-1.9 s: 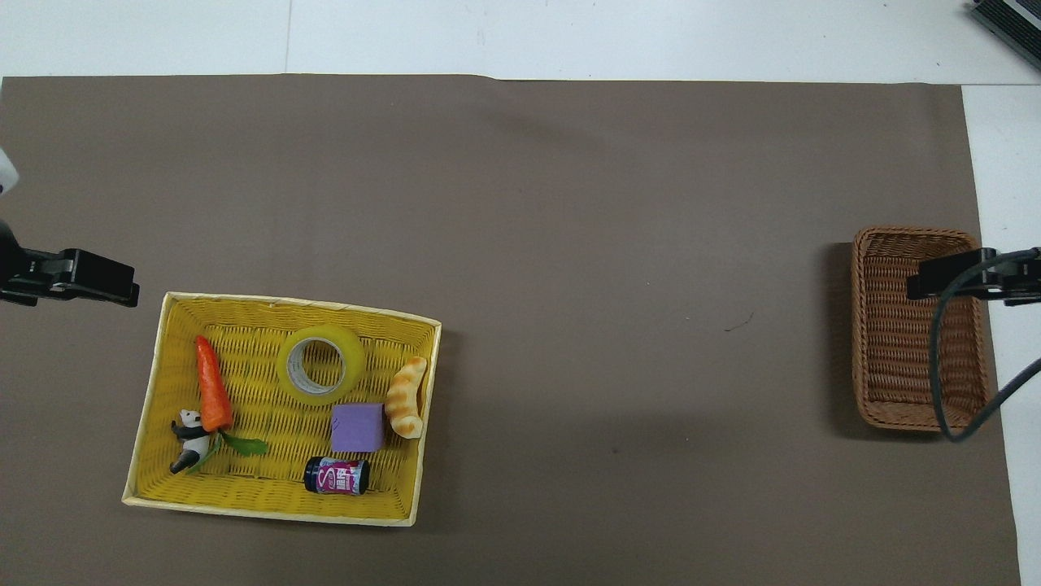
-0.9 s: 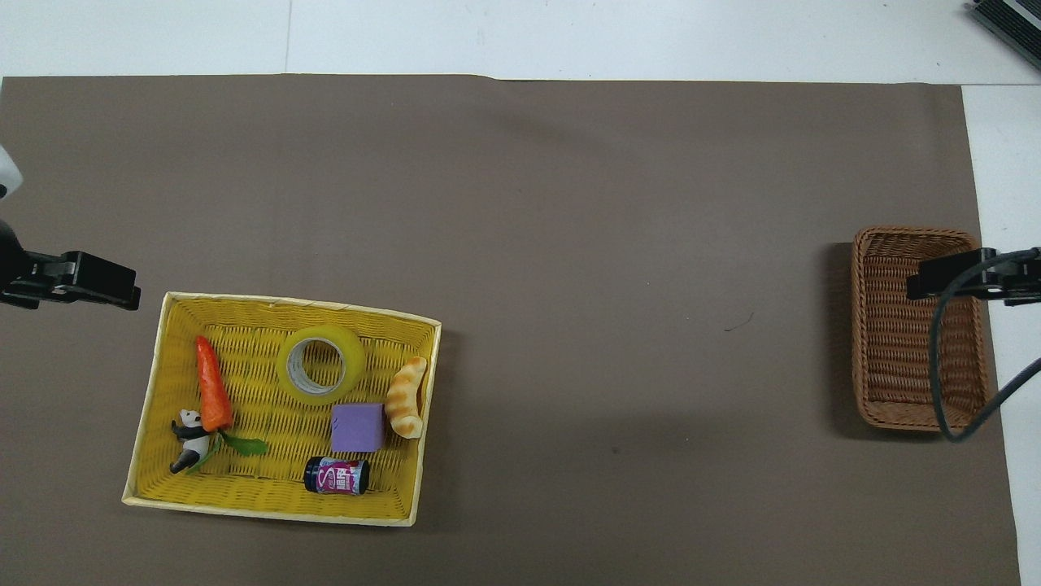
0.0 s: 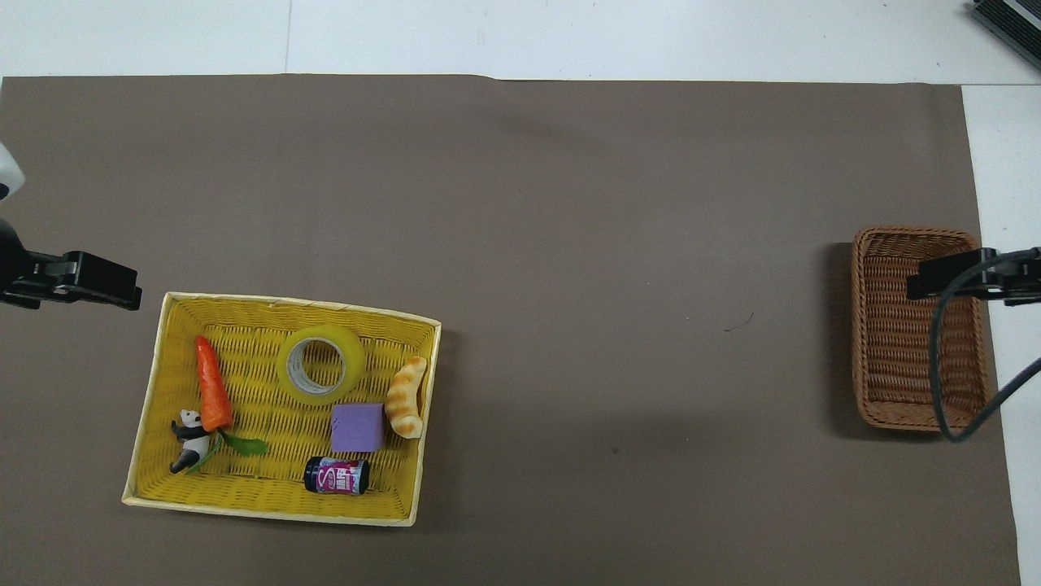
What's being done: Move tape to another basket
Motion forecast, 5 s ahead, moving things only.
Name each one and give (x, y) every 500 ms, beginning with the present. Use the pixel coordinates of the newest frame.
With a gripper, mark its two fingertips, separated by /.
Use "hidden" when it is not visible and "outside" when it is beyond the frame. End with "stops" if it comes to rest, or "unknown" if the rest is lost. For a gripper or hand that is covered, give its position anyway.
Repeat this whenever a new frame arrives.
yellow tape roll: (320, 363) (320, 363) (320, 363) (320, 363) (320, 363) (320, 363) (320, 363) (320, 363) (320, 363) (322, 360) (308, 344)
robot's left gripper: (130, 298)/(34, 297) (132, 298)/(37, 298) (133, 299)/(38, 299) (111, 298)/(16, 301) (138, 299)/(49, 302) (216, 299)/(145, 303) (222, 301)/(153, 305) (293, 313)/(234, 318) (300, 340)/(243, 342) (297, 356)/(276, 356) (281, 345)/(266, 346)

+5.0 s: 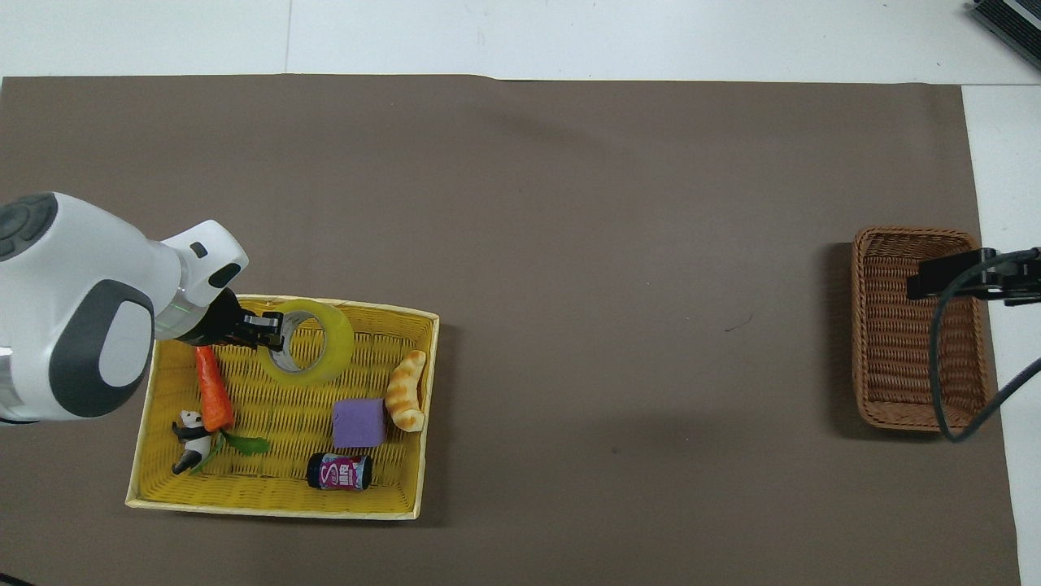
yellow tape roll: (306, 342) (300, 305) (379, 311) (456, 324) (532, 331) (571, 343) stops
robot's left gripper: (278, 342)/(263, 342) (266, 307)/(250, 309) (337, 314)/(321, 318) (426, 331)/(410, 336) (498, 336)/(483, 343) (540, 355)/(524, 363) stops
robot's right gripper: (1006, 294)/(915, 288) (1006, 294)/(915, 288) (1006, 294)/(915, 288) (1006, 294)/(915, 288) (1006, 294)/(915, 288) (1005, 298)/(914, 292) (907, 308)/(823, 312) (748, 310)/(685, 309) (659, 324)/(612, 314) (633, 331)/(586, 328) (624, 330)/(581, 330)

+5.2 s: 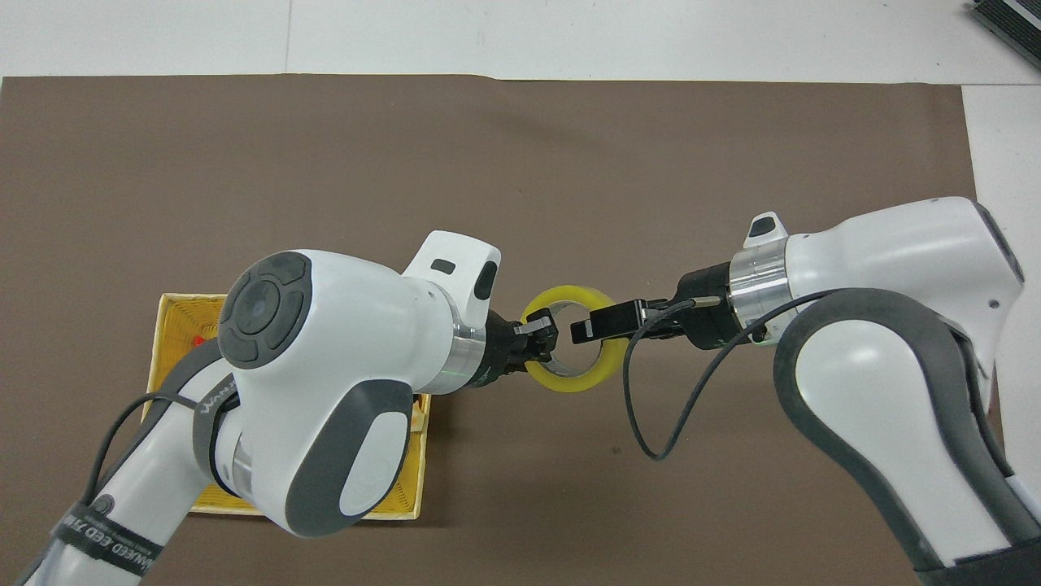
yellow tape roll: (573, 339) (583, 327) (663, 303) (838, 297) (955, 335) (949, 343) (937, 340) stops
robot's left gripper: (542, 350)/(527, 358) (552, 342)/(532, 353) (524, 275)/(473, 327) (447, 262)/(396, 313) (307, 259)/(239, 278) (188, 292)/(100, 284) (135, 294)/(42, 289) (123, 292)/(29, 289) stops
robot's right gripper: (618, 332)/(577, 333) (602, 332)/(587, 331) (682, 300)/(682, 300) (843, 297)/(843, 297) (968, 340)/(968, 340) (958, 346)/(957, 346) (944, 338)/(944, 338) (948, 338)/(929, 337) (1009, 282)/(969, 272) (1034, 232)/(963, 222) outside/(980, 272)

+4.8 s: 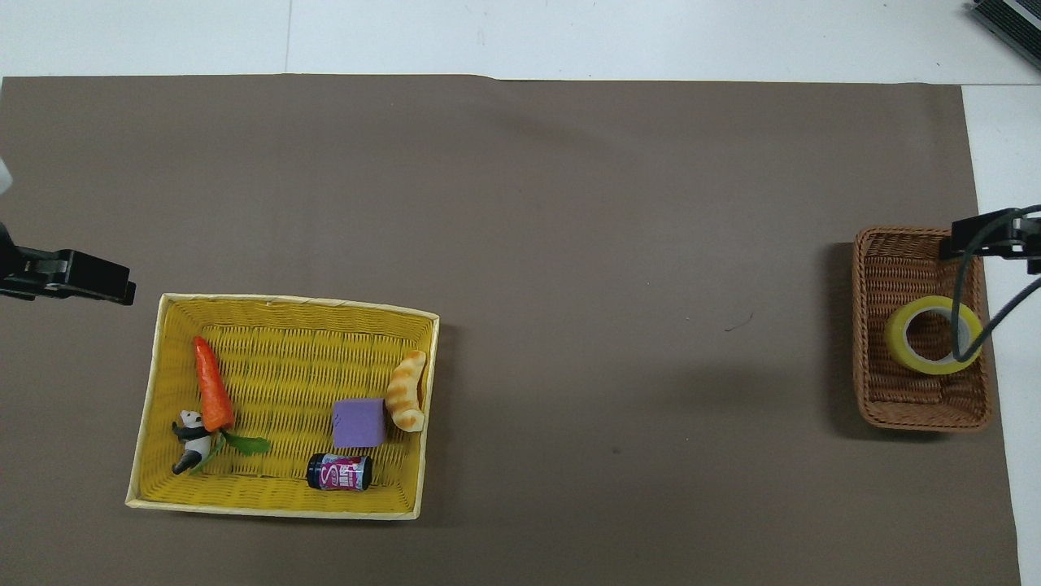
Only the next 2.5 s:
robot's right gripper: (1029, 261)/(946, 248) outside/(997, 298) outside/(957, 298) outside/(961, 297) outside/(955, 289) outside/(952, 289)

